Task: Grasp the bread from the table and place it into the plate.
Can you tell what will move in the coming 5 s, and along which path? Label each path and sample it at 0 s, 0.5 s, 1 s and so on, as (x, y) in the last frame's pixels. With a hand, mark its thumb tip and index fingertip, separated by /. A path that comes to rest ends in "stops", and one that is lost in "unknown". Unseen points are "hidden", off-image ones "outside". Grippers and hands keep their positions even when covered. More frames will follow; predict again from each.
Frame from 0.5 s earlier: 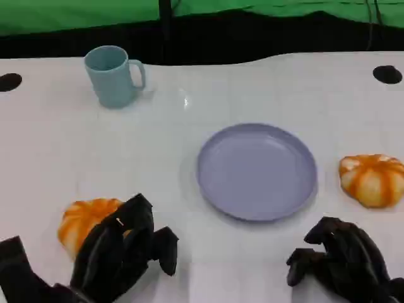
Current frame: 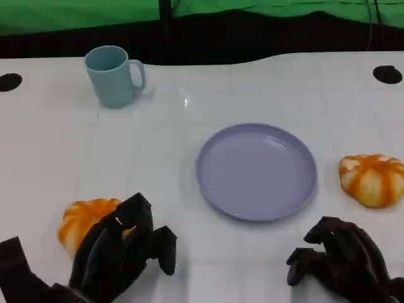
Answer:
orange striped bread roll: (95, 230) (95, 230) (95, 230) (96, 229) (97, 228) (98, 228) (95, 222) (94, 215) (95, 207) (95, 198) (118, 172)
left robot hand: (169, 272)/(148, 243) (168, 259)/(160, 225) (168, 246)/(172, 206) (157, 244)/(168, 198) (139, 250)/(151, 196) (121, 256)/(135, 194) (110, 251)/(122, 195) (109, 239)/(118, 195) (114, 228)/(119, 190) (121, 218)/(121, 182) (145, 189)/(148, 159)

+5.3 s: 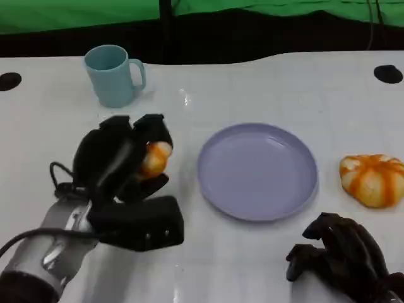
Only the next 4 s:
orange striped bread roll: (140, 160) (184, 146) (224, 142) (248, 149) (253, 161) (253, 168) stops
left robot hand: (167, 178)/(170, 148) (209, 168)/(214, 136) (246, 166)/(255, 134) (263, 174)/(278, 138) (261, 181)/(279, 137) (253, 182)/(273, 130) (244, 183)/(267, 122) (233, 193)/(245, 149) (210, 206)/(209, 189)
right robot hand: (291, 278)/(304, 235) (291, 281)/(305, 238) (291, 285)/(304, 241) (288, 287)/(303, 242) (287, 287)/(301, 243) (286, 287)/(301, 243) (288, 287)/(301, 243) (288, 286)/(302, 243) (290, 286)/(305, 242)

